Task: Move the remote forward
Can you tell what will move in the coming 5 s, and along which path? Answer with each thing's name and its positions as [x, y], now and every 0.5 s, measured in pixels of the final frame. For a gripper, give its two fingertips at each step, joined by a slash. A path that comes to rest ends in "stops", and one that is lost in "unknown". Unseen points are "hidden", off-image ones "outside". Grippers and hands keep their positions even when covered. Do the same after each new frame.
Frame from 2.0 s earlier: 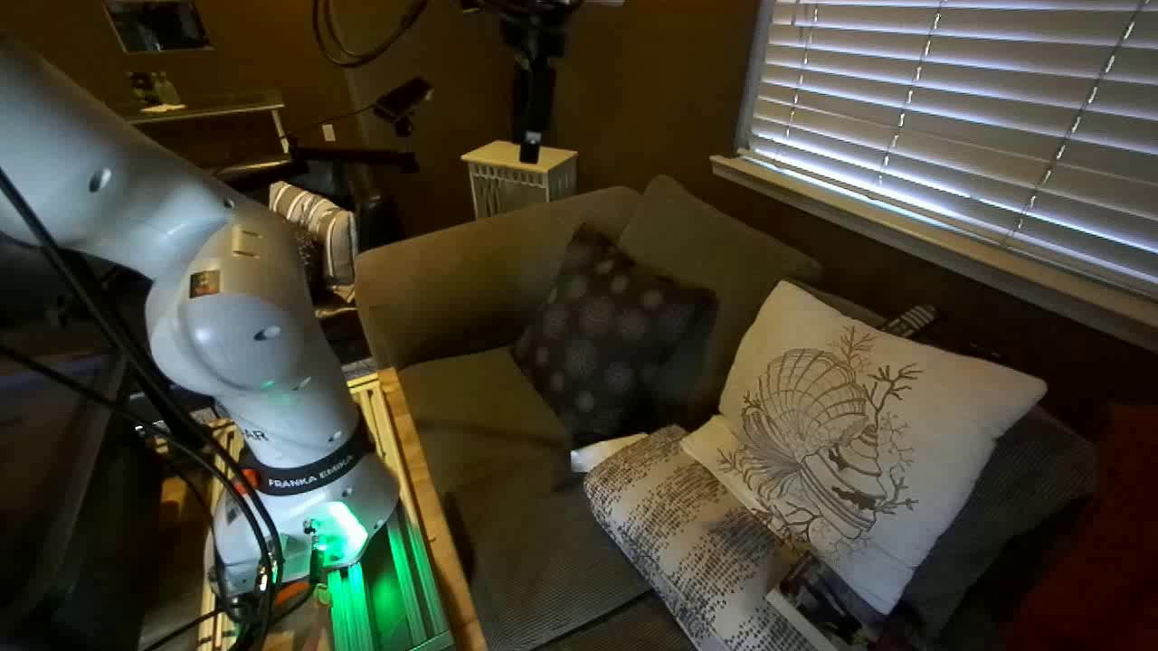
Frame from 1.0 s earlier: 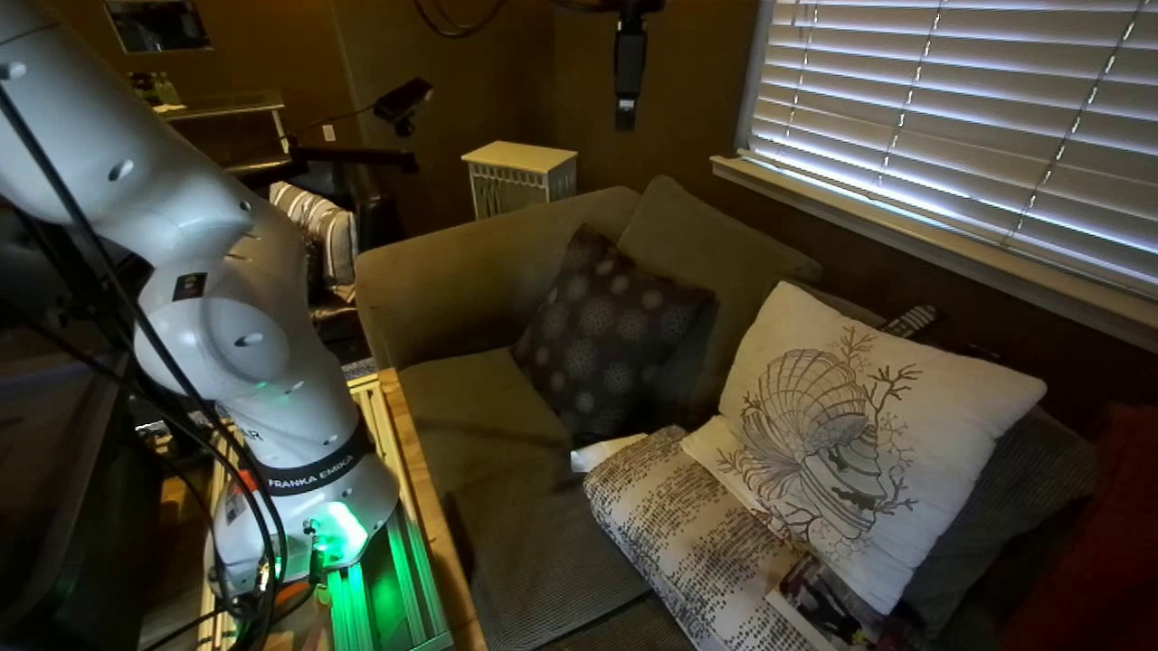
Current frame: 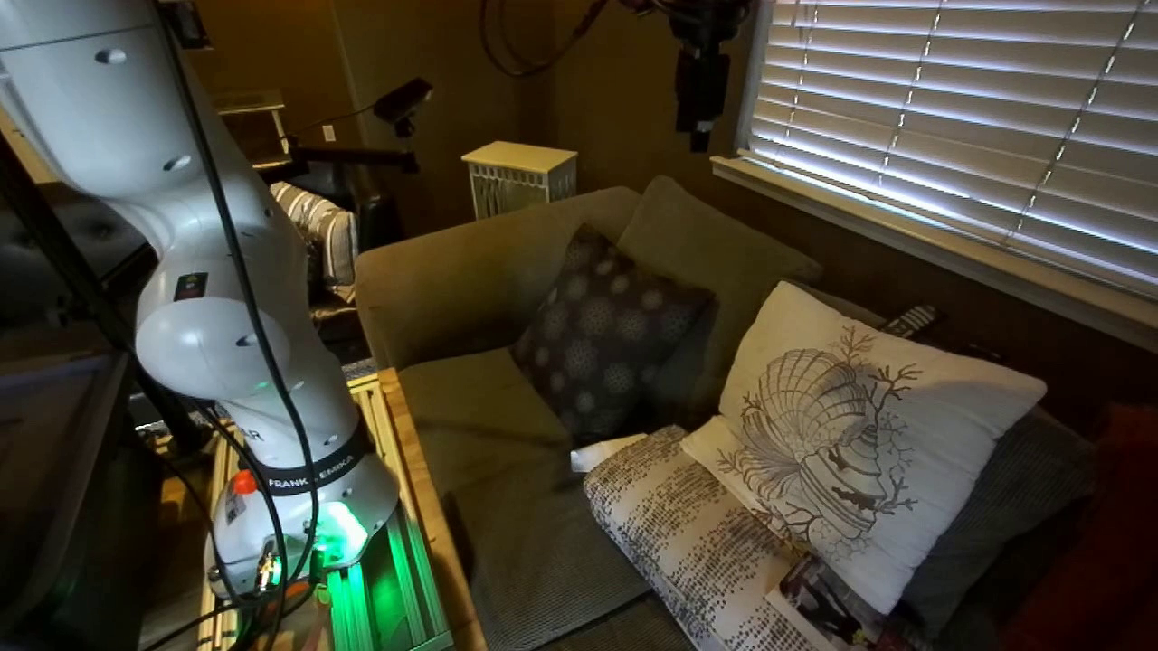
gripper: [701, 150]/[688, 133] [713, 151]/[701, 132] [785, 167]/[757, 149] [851, 197]/[804, 182] [871, 201]/[821, 186] [871, 206]/[821, 191] [880, 231]/[831, 215] [900, 254]/[852, 234] [922, 280]/[872, 257] [949, 308]/[898, 284] [944, 315]/[894, 291]

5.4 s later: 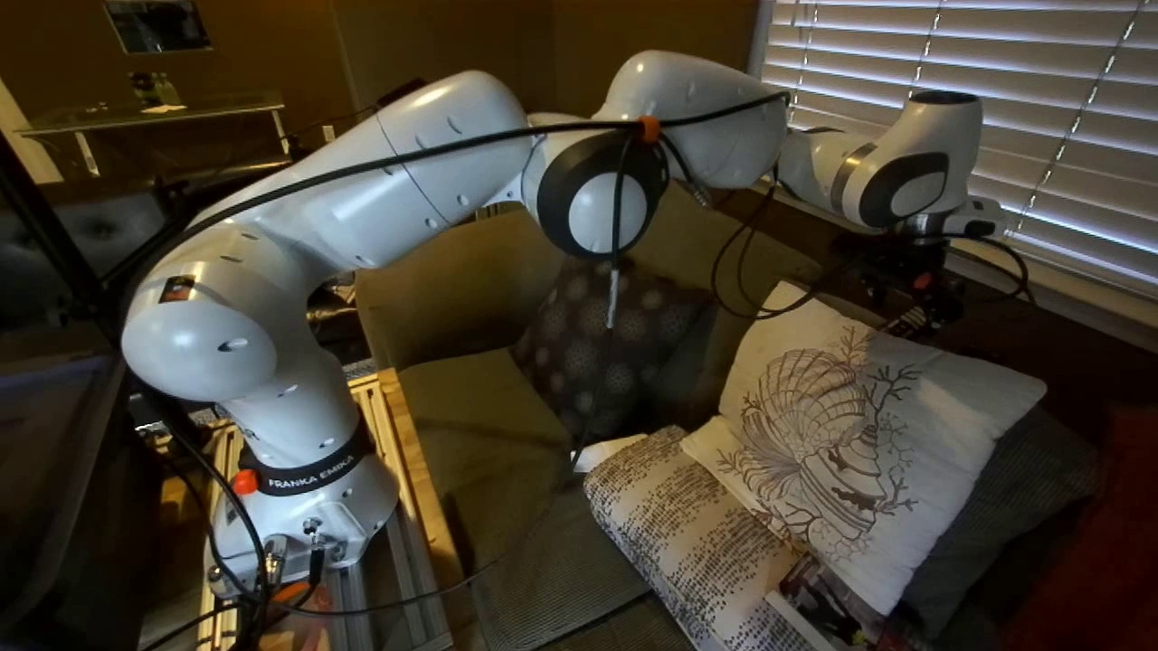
black remote control: [901, 327] [901, 327] [901, 327] [901, 327] [901, 327] [899, 325] [898, 317] [896, 308] [900, 295] [908, 280] [910, 270]
gripper: [929, 335]/[881, 310] [925, 331]/[875, 309] [932, 333]/[881, 311] [929, 337]/[879, 314] [920, 337]/[887, 321] [917, 335]/[887, 320] [920, 325]/[890, 310] [925, 310]/[895, 295] [937, 289]/[906, 275] [952, 266]/[920, 252] [964, 245]/[931, 232]

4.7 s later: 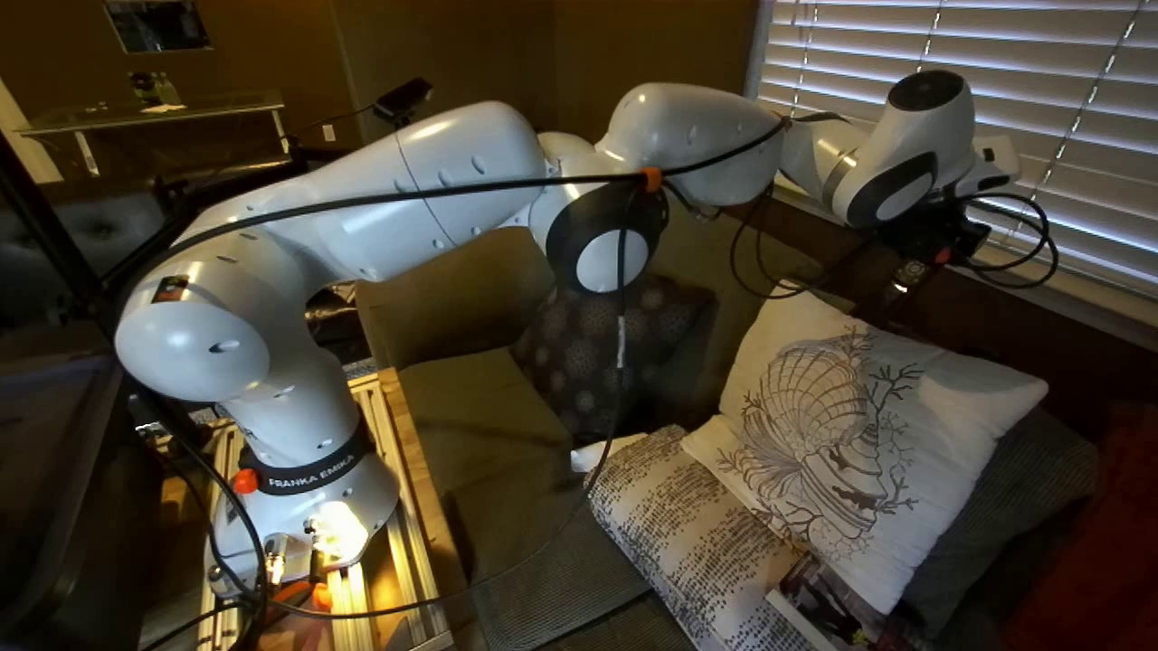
black remote control: [910, 275] [910, 267] [910, 259] [908, 255] [891, 262] [849, 276] [812, 295] [764, 323] [729, 348] [734, 365] [744, 387]
gripper: [956, 258]/[924, 244] [966, 242]/[933, 229] [974, 230]/[940, 216] [972, 231]/[940, 213] [955, 245]/[926, 224] [913, 263]/[890, 239] [874, 292]/[857, 265] [788, 340]/[782, 311] [749, 366]/[756, 338] [754, 385]/[764, 358] [755, 410]/[767, 384]

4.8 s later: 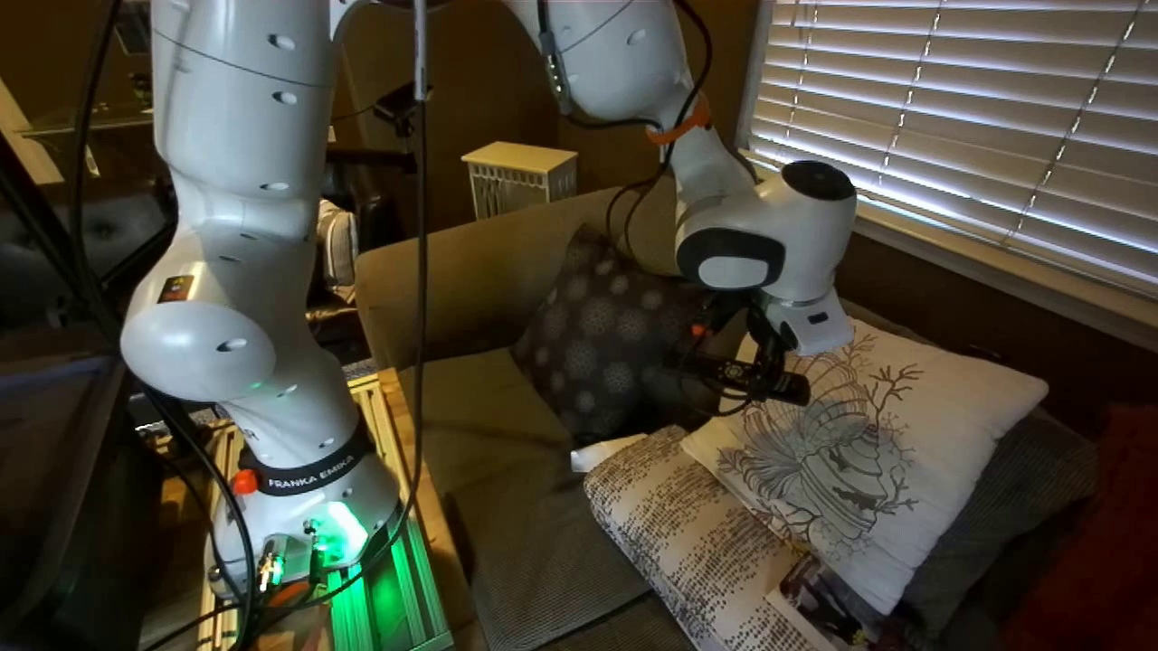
black remote control: [744, 376] [744, 403] [744, 418] [745, 431] [745, 445] [742, 458] [739, 471] [736, 481] stops
gripper: [759, 398]/[769, 371] [759, 428]/[773, 404] [752, 444]/[771, 424] [750, 457]/[769, 438] [753, 467]/[772, 448] [750, 468]/[771, 452] [755, 462]/[776, 445] [756, 456]/[785, 432] [768, 462]/[797, 436] [785, 450]/[812, 418] [789, 424]/[807, 385]

